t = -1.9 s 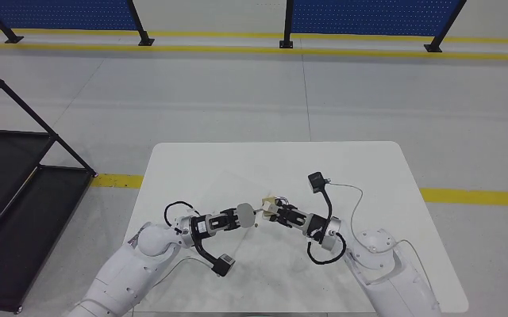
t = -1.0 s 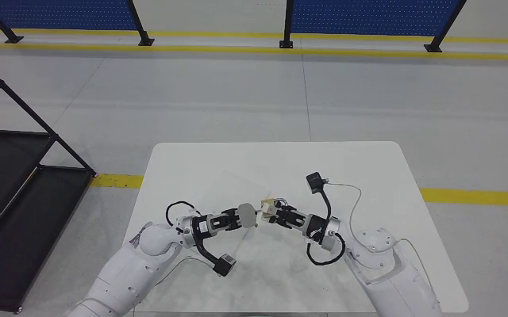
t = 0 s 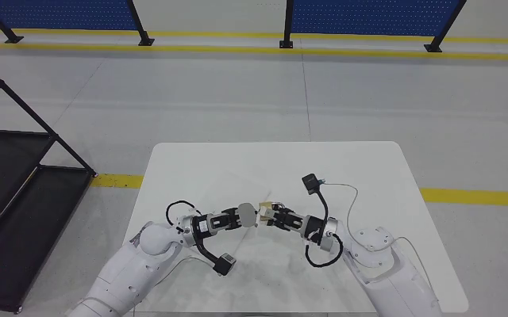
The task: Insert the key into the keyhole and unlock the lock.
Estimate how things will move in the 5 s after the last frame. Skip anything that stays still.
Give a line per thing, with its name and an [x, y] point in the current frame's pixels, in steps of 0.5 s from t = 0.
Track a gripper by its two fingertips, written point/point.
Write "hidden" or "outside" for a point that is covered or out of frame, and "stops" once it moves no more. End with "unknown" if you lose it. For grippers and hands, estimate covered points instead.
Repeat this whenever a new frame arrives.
robot's left gripper: [257, 213]/[257, 213] [257, 212]/[257, 212] [257, 213]/[258, 213] [229, 195]/[246, 209] [227, 179]/[244, 218] [222, 176]/[233, 220] [230, 184]/[239, 220] [240, 193]/[239, 205] [239, 204]/[232, 203] [250, 210]/[242, 209] [256, 209]/[254, 208]

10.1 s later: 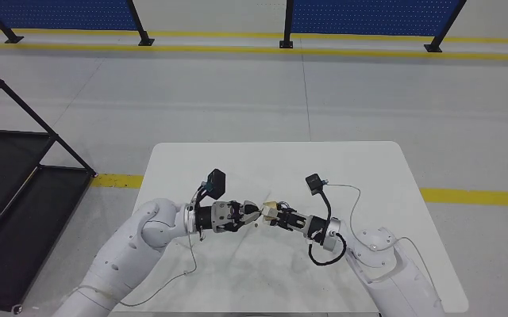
brass padlock: [275, 212] [275, 211] [276, 211] [276, 212] [276, 212] [276, 212] [278, 213] [286, 216] stops
small silver key: [261, 211] [262, 211] [262, 212] [262, 212] [262, 212] [261, 212] [264, 212] [275, 216] hidden hidden hidden
robot's left gripper: [261, 213]/[261, 213] [262, 213]/[262, 214] [262, 211]/[262, 211] [263, 212]/[263, 213] [262, 213]/[262, 213] [215, 183]/[238, 217] [186, 177]/[217, 215] stops
robot's right gripper: [263, 210]/[263, 211] [263, 210]/[263, 211] [263, 210]/[263, 211] [263, 210]/[263, 211] [263, 210]/[263, 211] [263, 210]/[263, 211] [263, 210]/[263, 210] [277, 215]/[277, 216] [280, 221]/[281, 221] [278, 214]/[295, 221] [282, 190]/[322, 203]

